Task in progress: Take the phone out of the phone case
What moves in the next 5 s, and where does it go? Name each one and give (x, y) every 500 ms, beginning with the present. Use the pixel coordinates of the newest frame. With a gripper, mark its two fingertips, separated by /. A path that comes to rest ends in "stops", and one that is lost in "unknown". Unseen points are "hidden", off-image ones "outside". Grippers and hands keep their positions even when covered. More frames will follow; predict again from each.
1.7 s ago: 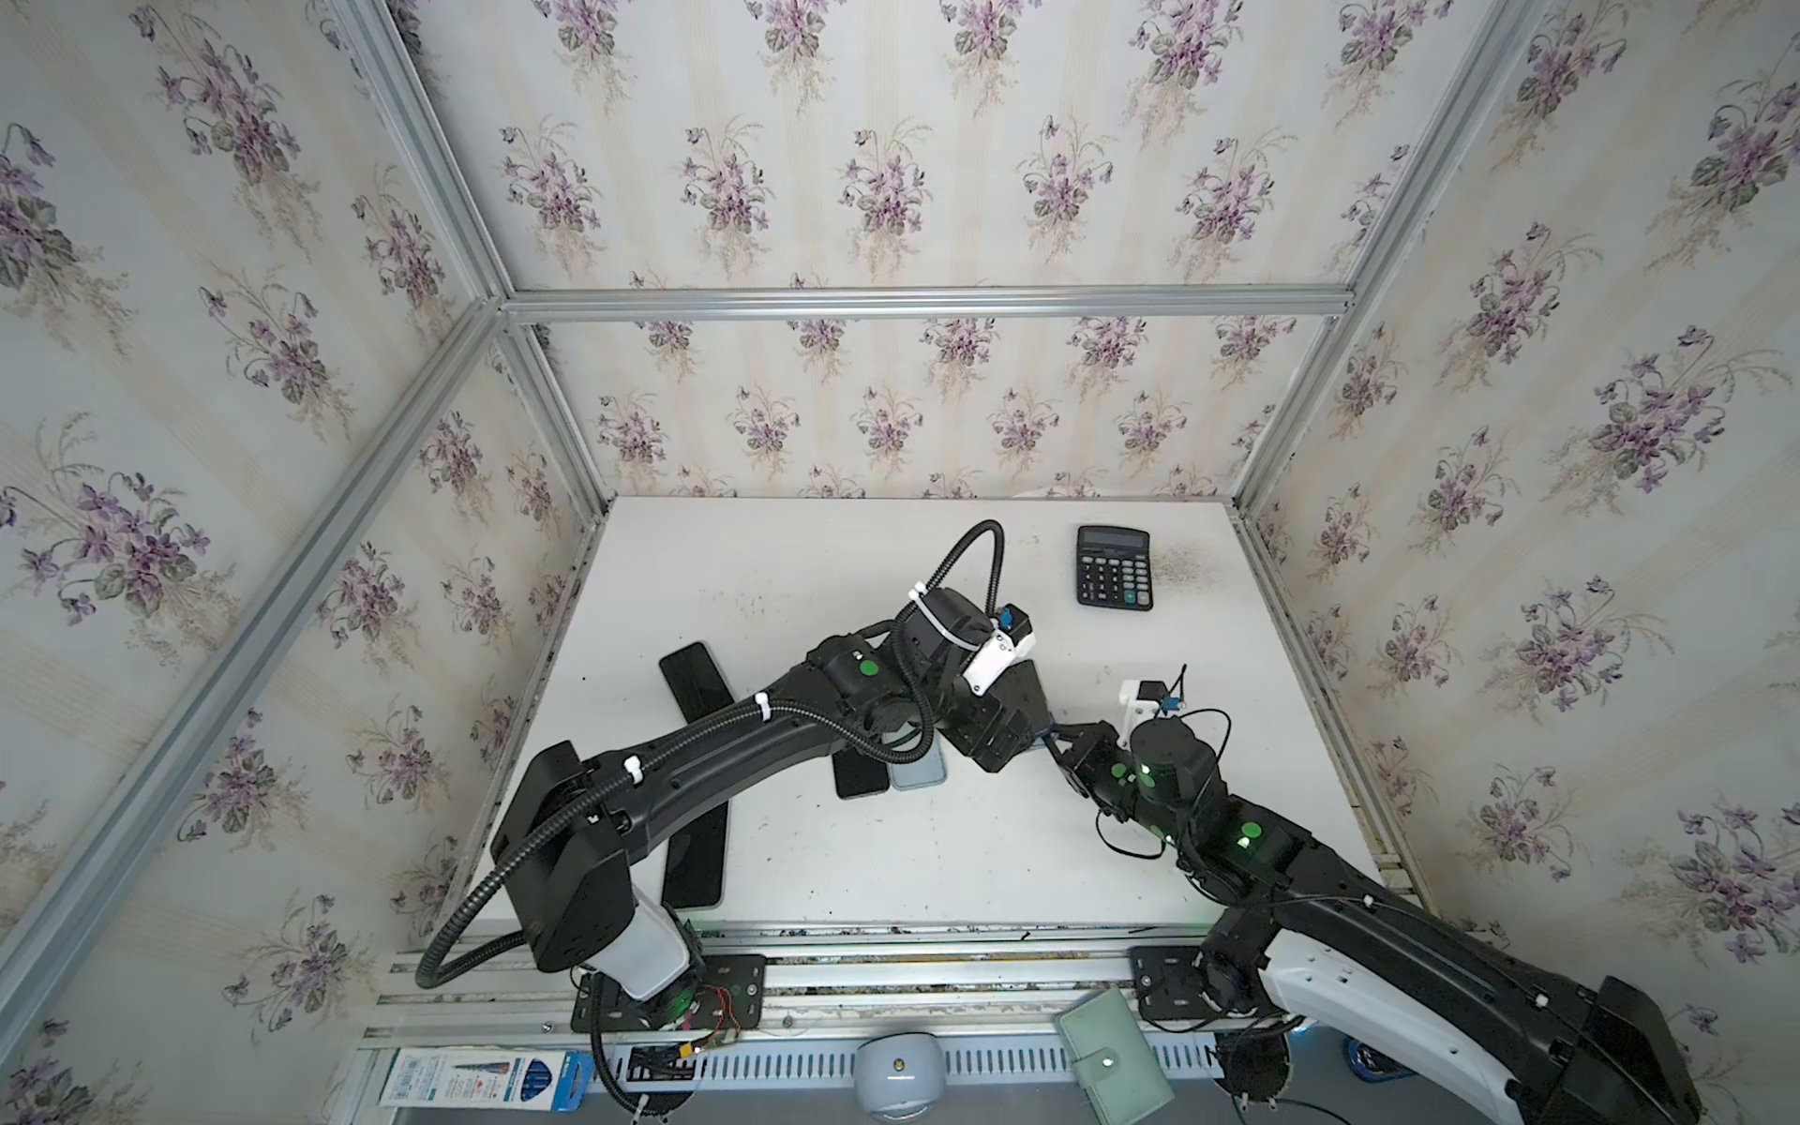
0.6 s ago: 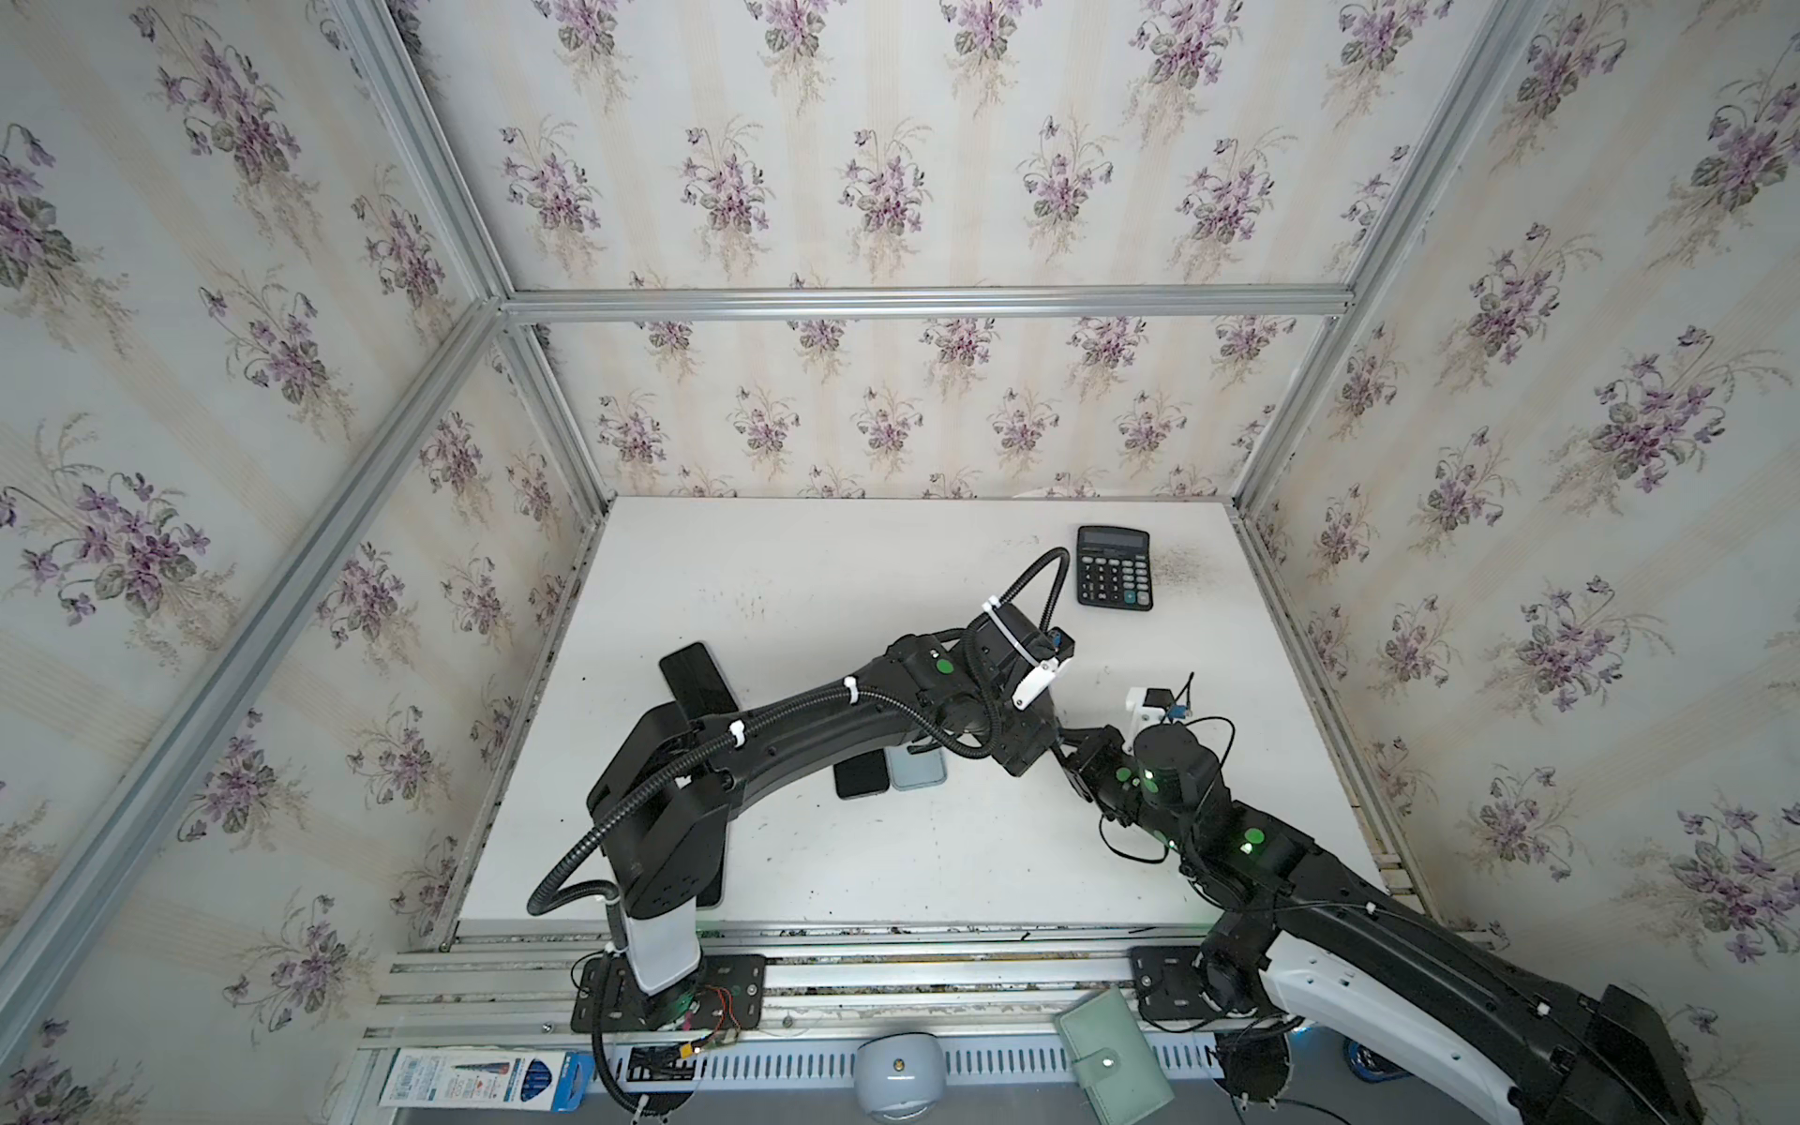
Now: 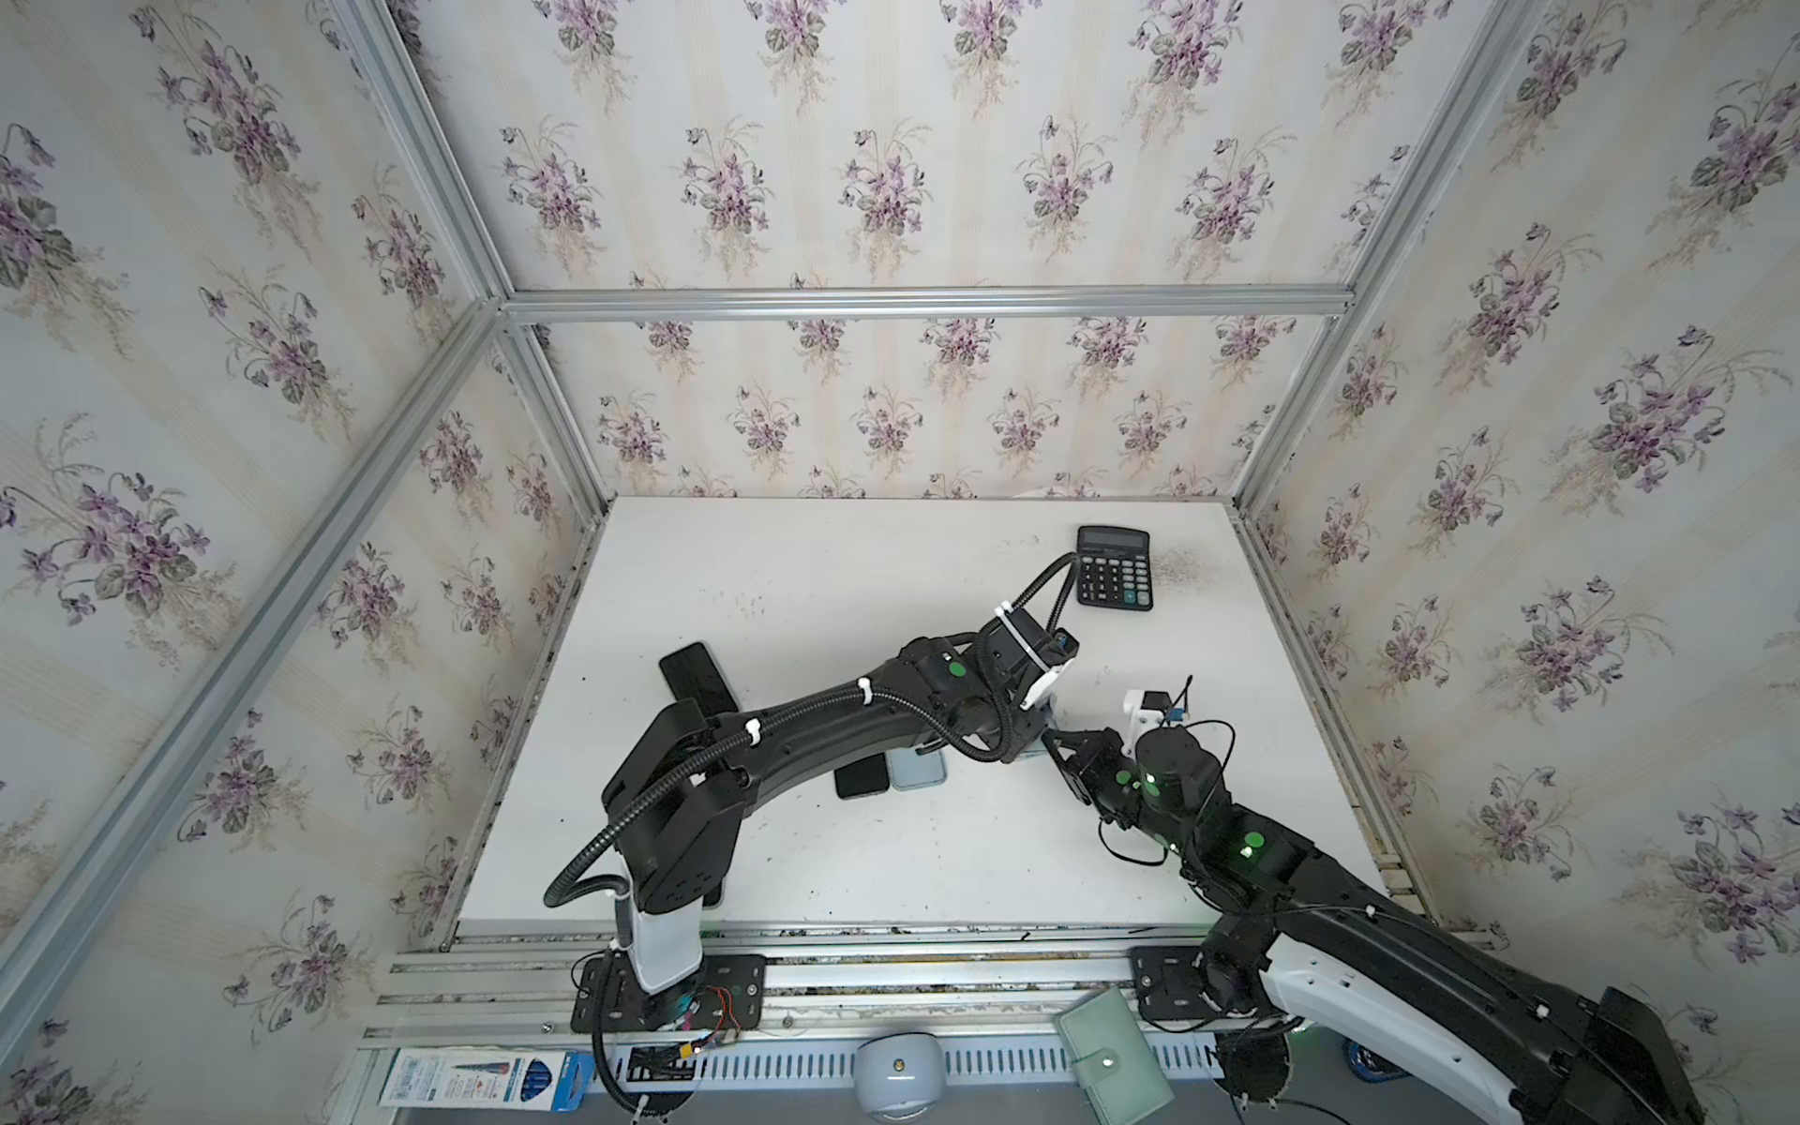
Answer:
robot's left gripper: (1007, 708)/(1025, 728) (1017, 721)/(1022, 726) (961, 710)/(966, 715) (972, 724)/(975, 729) (976, 730)/(979, 740) (972, 741)/(986, 778) (930, 685)/(979, 742) (822, 658)/(898, 686) (722, 646)/(803, 641) (666, 690)/(734, 661) (666, 696)/(727, 664)
robot's right gripper: (1044, 737)/(1046, 740) (1044, 740)/(1046, 744) (1093, 763)/(1096, 767) (1082, 753)/(1085, 757) (1079, 756)/(1082, 759) (1077, 753)/(1080, 757) (1061, 741)/(1063, 745) (1038, 738)/(1041, 742) (1032, 732)/(1056, 758) (1010, 715)/(1056, 738) (941, 716)/(996, 717)

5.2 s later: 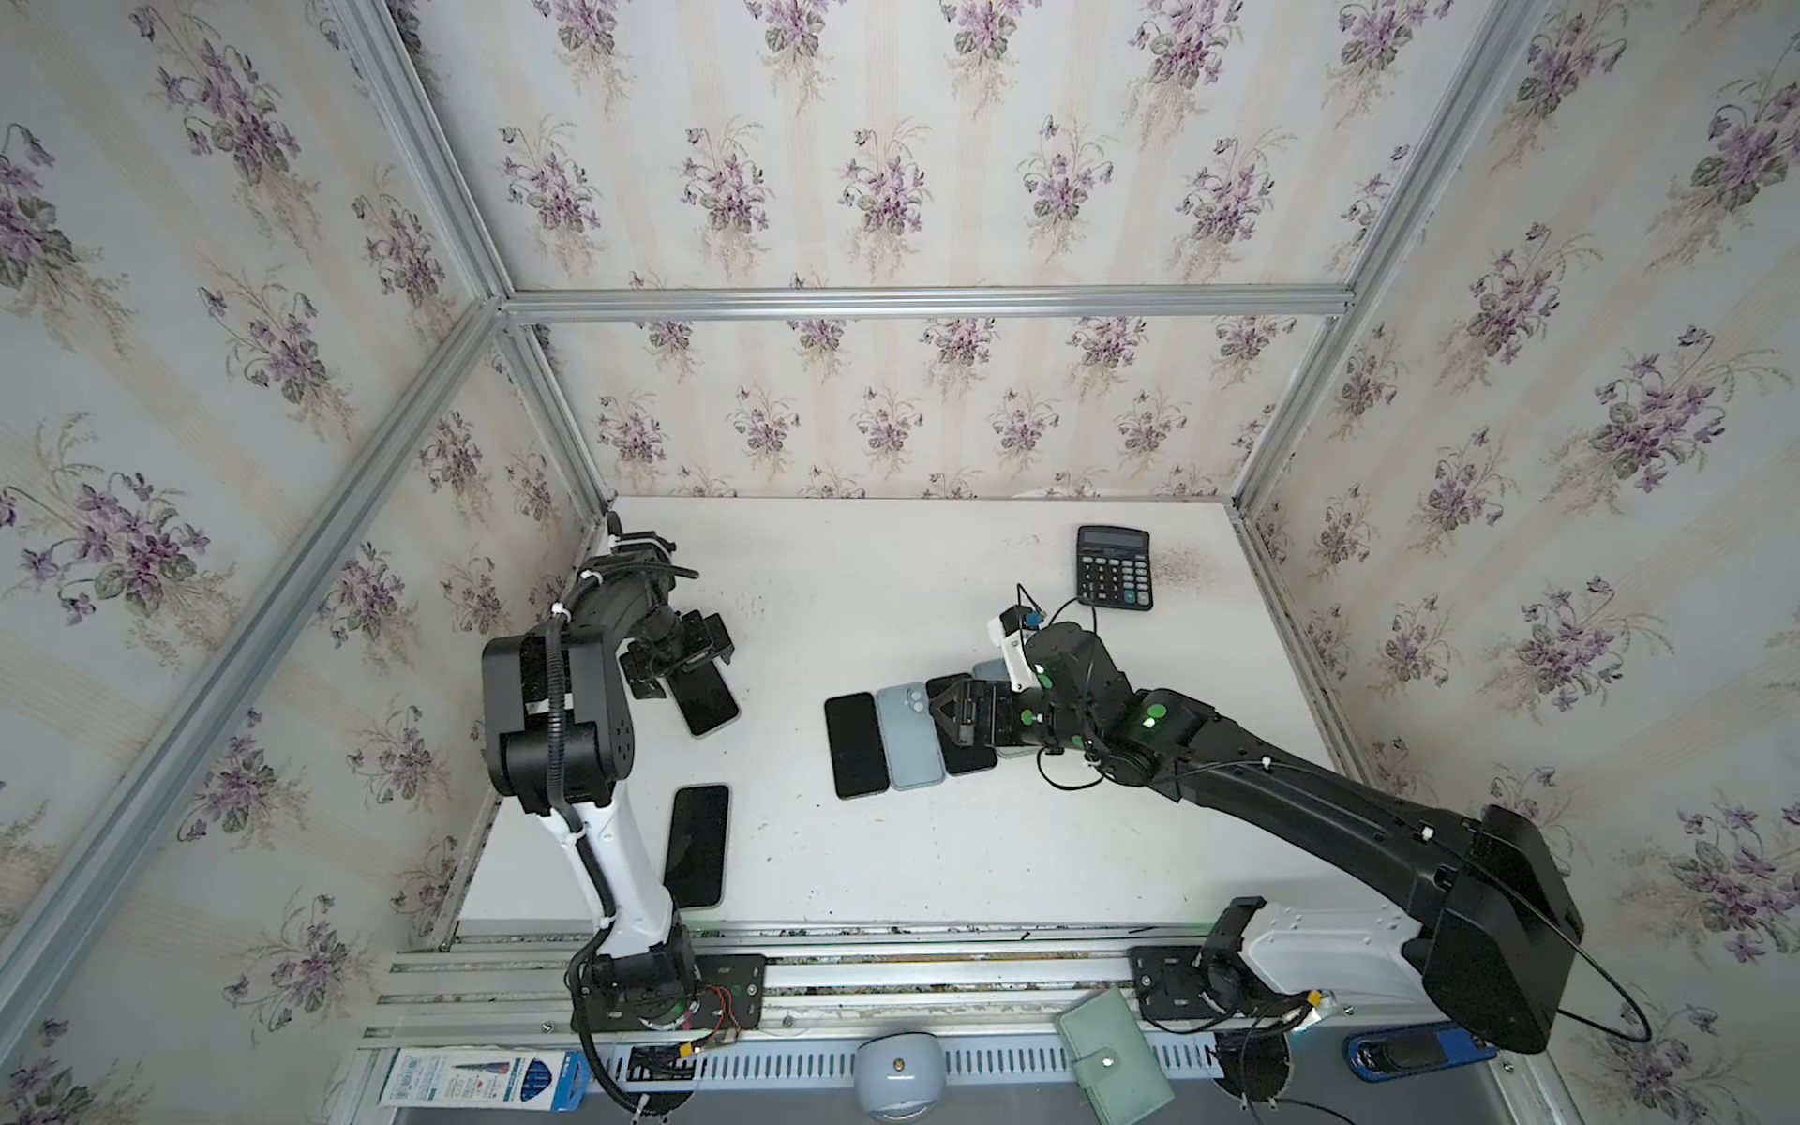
black phone: (697, 686) (697, 686) (701, 691) (705, 694) (712, 692) (712, 692) (712, 692) (713, 692) (722, 688) (737, 658) (782, 643)
light blue phone case: (697, 686) (697, 686) (701, 691) (705, 694) (712, 692) (712, 692) (712, 692) (713, 692) (722, 688) (737, 658) (782, 643)
robot's left gripper: (667, 693)/(727, 662) (673, 690)/(725, 664) (676, 690)/(720, 667) (679, 693)/(724, 670) (683, 682)/(735, 654) (679, 689)/(740, 663) (685, 685)/(740, 664) (688, 686)/(735, 669) (694, 676)/(741, 657) (709, 640)/(755, 619) (764, 617)/(813, 603)
robot's right gripper: (932, 707)/(986, 709) (910, 686)/(961, 687) (904, 680)/(955, 681) (893, 684)/(942, 685) (867, 694)/(913, 696) (861, 693)/(905, 695) (854, 685)/(896, 688) (858, 675)/(899, 680) (855, 677)/(894, 683) (815, 679)/(851, 679) (797, 672)/(829, 669)

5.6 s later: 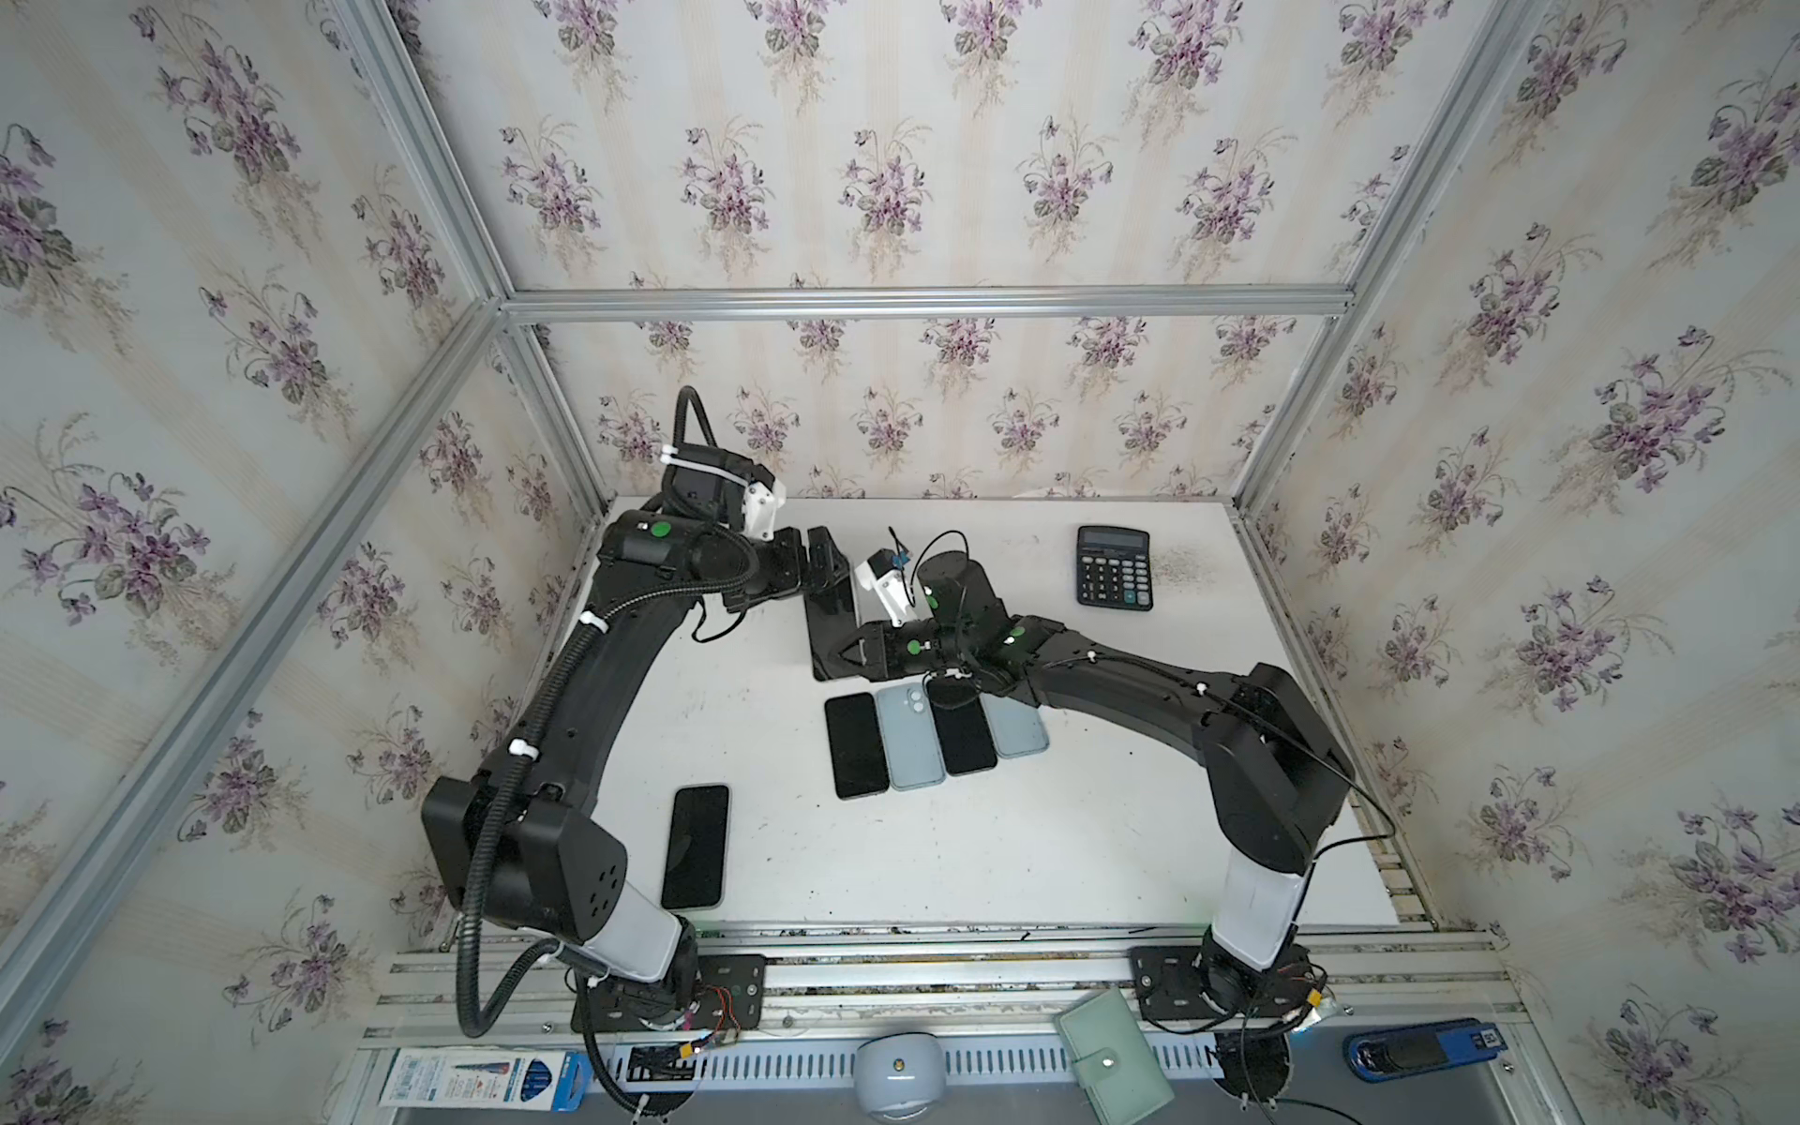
black phone: (835, 624) (966, 580) (988, 608) (982, 633) (951, 574) (906, 481) (912, 441) (917, 457) stops
light blue phone case: (835, 624) (966, 580) (988, 608) (982, 633) (951, 574) (906, 481) (912, 441) (917, 457) stops
robot's left gripper: (783, 587)/(847, 569) (843, 468)/(895, 480) (915, 551)/(943, 595) (947, 581)/(958, 603) (953, 593)/(955, 596) (857, 467)/(860, 463) (855, 441)/(855, 436) (860, 457)/(859, 451) stops
robot's right gripper: (830, 655)/(834, 655) (996, 605)/(1000, 602) (989, 645)/(989, 639) (981, 674)/(981, 667) (982, 679)/(981, 664) (999, 598)/(1024, 585) (968, 564)/(986, 555) (980, 520)/(989, 516) stops

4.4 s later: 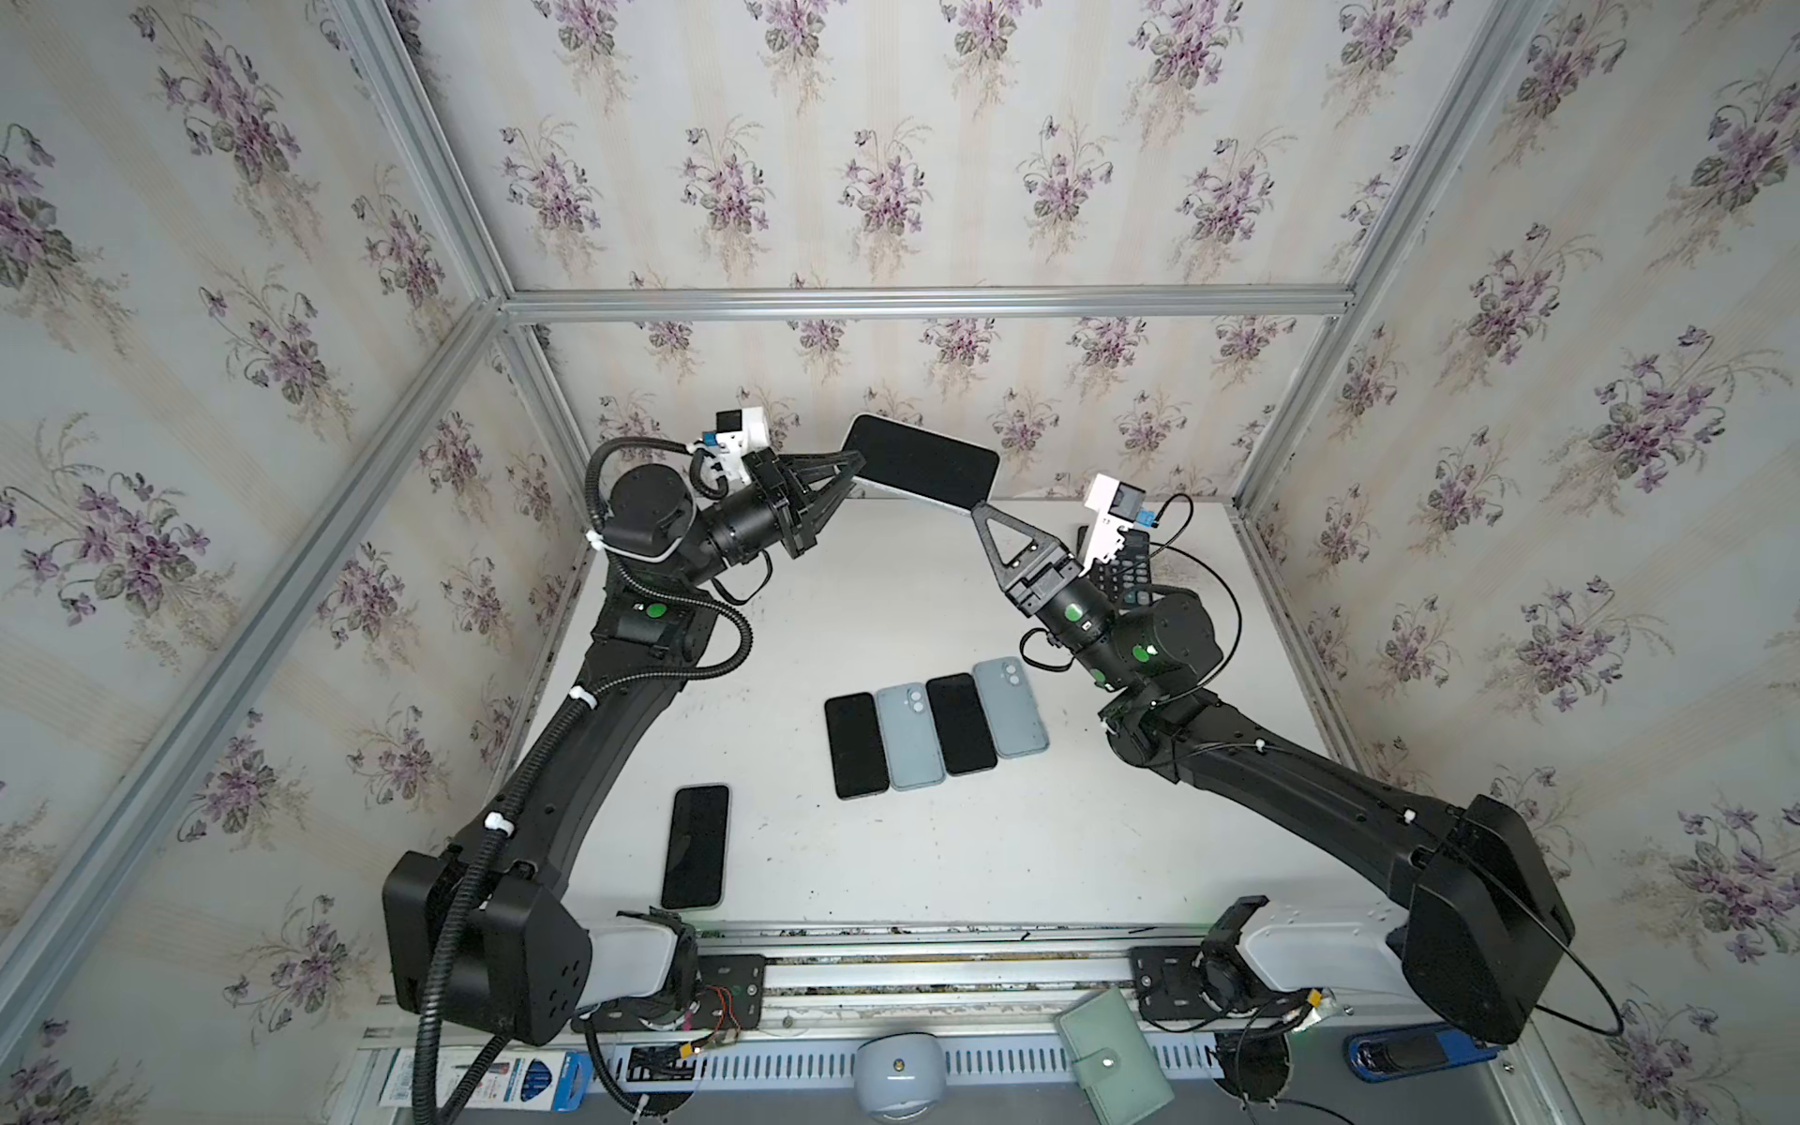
black phone: (920, 461) (920, 458) (956, 478) (941, 524) (923, 616) (909, 675) (918, 675) (920, 678) (922, 683) (931, 689) (949, 691)
light blue phone case: (920, 461) (920, 458) (956, 481) (941, 524) (923, 616) (909, 675) (918, 675) (920, 678) (922, 681) (931, 686) (949, 690)
robot's left gripper: (862, 464)/(861, 458) (862, 460)/(862, 455) (889, 466)/(889, 461) (886, 467)/(888, 465) (885, 587)/(889, 592) (883, 641)/(886, 647) (892, 641)/(895, 647) (896, 640)/(899, 646) (898, 641)/(900, 648) (913, 648)/(916, 654) (945, 639)/(946, 644)
robot's right gripper: (976, 510)/(976, 509) (975, 514)/(974, 514) (972, 532)/(973, 531) (1047, 594)/(1070, 561) (1021, 696)/(1033, 639) (990, 738)/(985, 688) (970, 736)/(964, 702) (963, 730)/(959, 708) stops

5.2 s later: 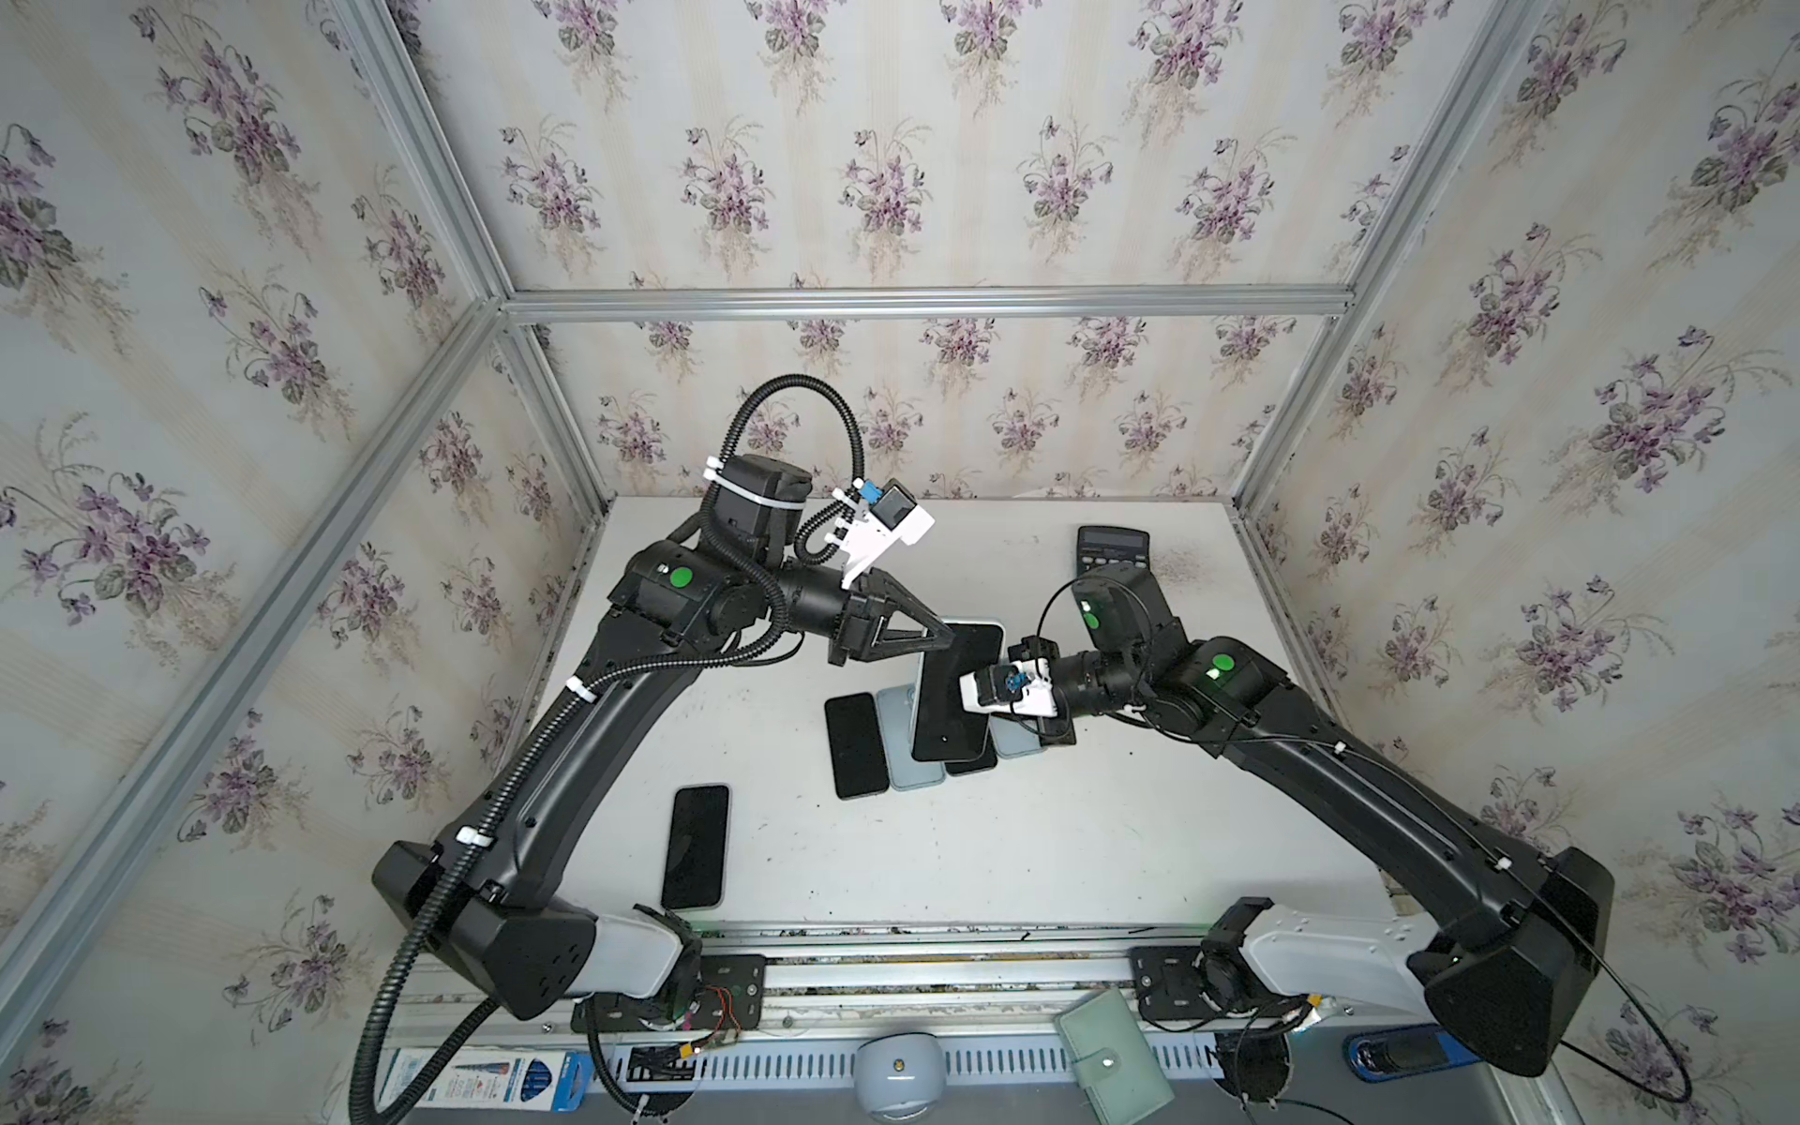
black phone: (956, 692) (958, 642) (961, 571) (967, 546) (971, 550) (975, 560) (968, 585) (962, 638) (974, 685) (983, 705) (980, 711)
light blue phone case: (956, 692) (958, 642) (961, 571) (967, 546) (971, 550) (975, 560) (968, 585) (962, 638) (975, 686) (987, 705) (987, 708)
robot's left gripper: (952, 636)/(953, 640) (927, 577)/(928, 579) (912, 514)/(912, 510) (914, 505)/(913, 502) (922, 505)/(921, 502) (927, 518)/(926, 515) (925, 545)/(925, 540) (927, 611)/(936, 586) (894, 638)/(934, 612) (951, 695)/(1005, 724) (966, 700)/(1018, 734)
robot's right gripper: (963, 711)/(962, 704) (995, 709)/(1009, 662) (1015, 651)/(1039, 625) (1006, 622)/(1018, 602) (1005, 616)/(1016, 597) (1014, 611)/(1019, 603) (1010, 624)/(1011, 623) (1001, 672)/(1003, 673) (1014, 719)/(1016, 721) stops

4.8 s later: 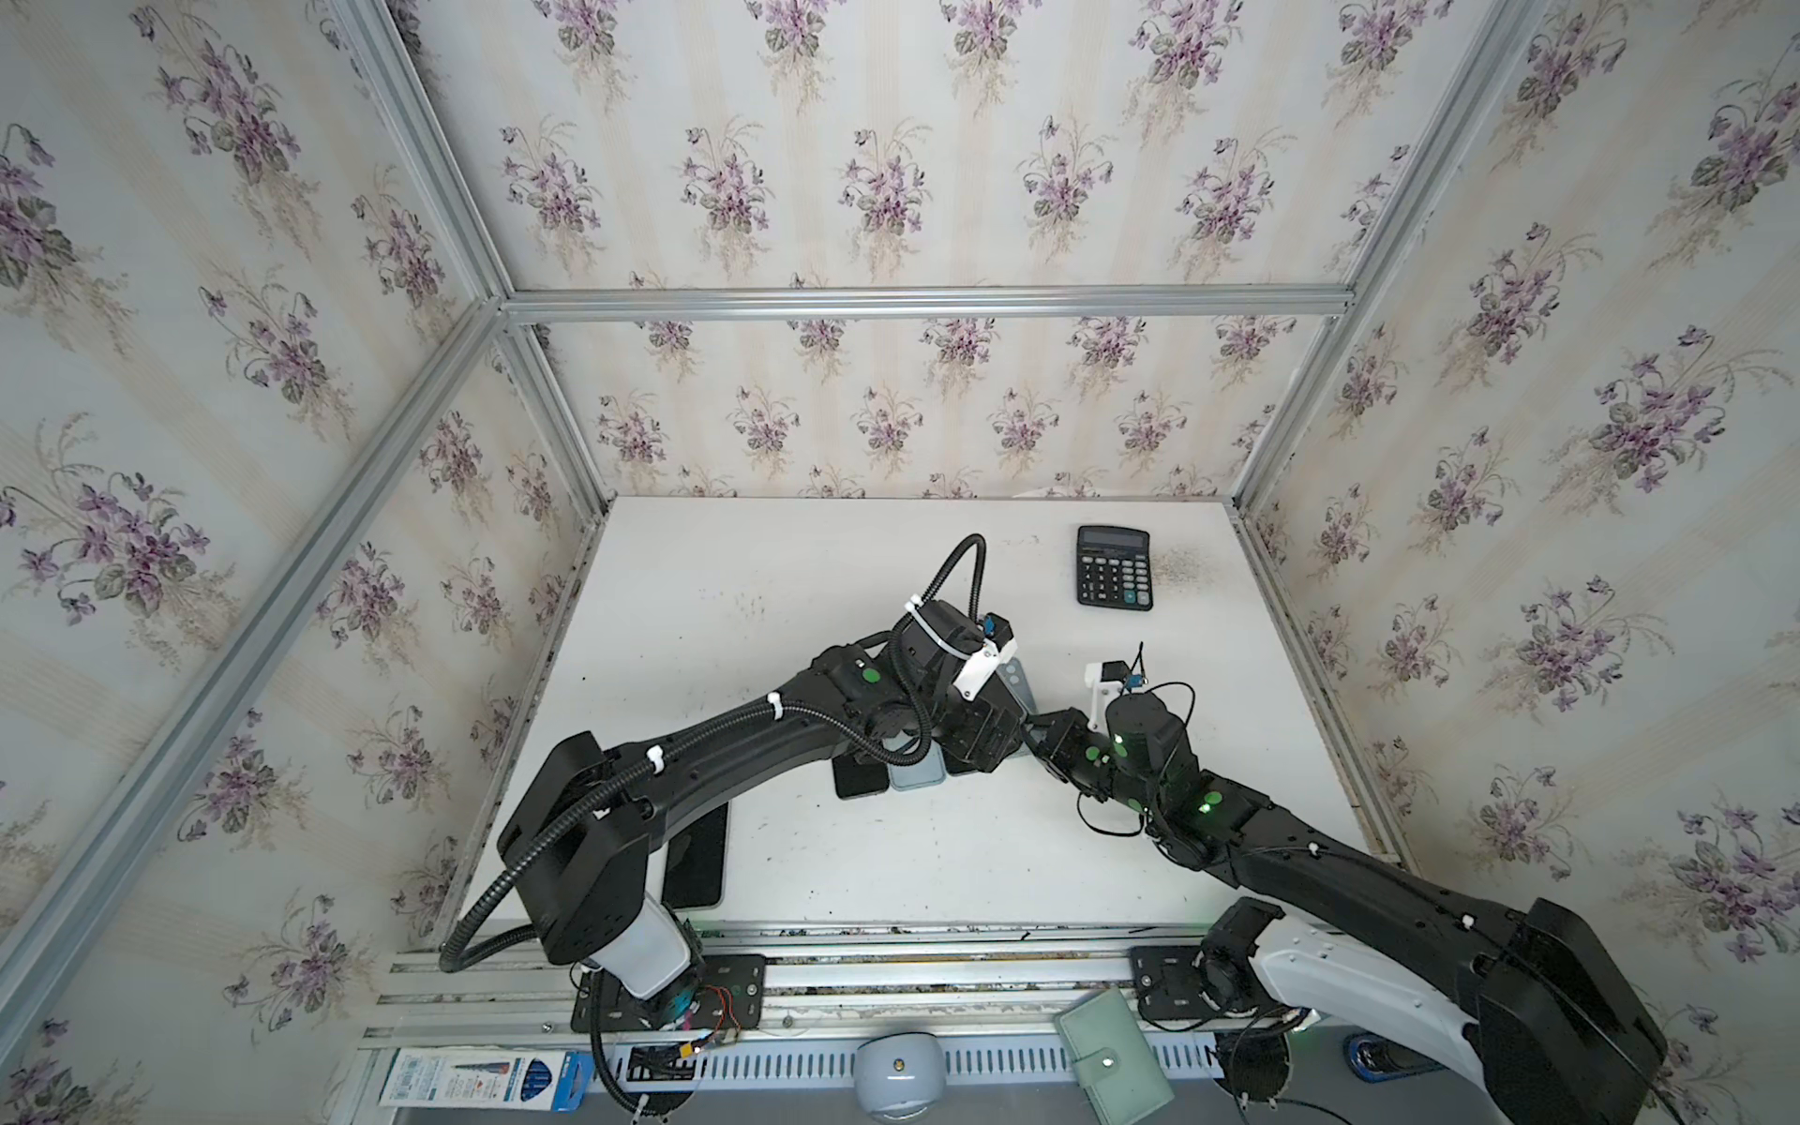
black phone: (982, 712) (978, 710) (974, 708) (970, 706) (937, 686) hidden hidden hidden hidden (838, 650) (838, 650)
light blue phone case: (987, 709) (988, 706) (989, 703) (990, 700) (983, 686) (963, 672) (944, 661) (937, 661) (930, 661) (917, 654) (906, 644)
robot's left gripper: (965, 708)/(1018, 743) (965, 699)/(1014, 731) (972, 697)/(1002, 719) (982, 700)/(987, 705) (937, 655)/(943, 659) (847, 656)/(851, 661) (831, 670)/(833, 675) (847, 668)/(850, 677) (849, 673)/(854, 692) (841, 631)/(861, 670) (778, 604)/(846, 642)
robot's right gripper: (1016, 722)/(1019, 725) (1016, 723)/(1018, 726) (1013, 719)/(1016, 722) (1010, 713)/(1013, 716) (1013, 707)/(1015, 711) (1000, 698)/(1003, 701) (967, 678)/(970, 682) (960, 682)/(962, 686) (954, 681)/(956, 685) (948, 675)/(950, 679) (932, 668)/(934, 672)

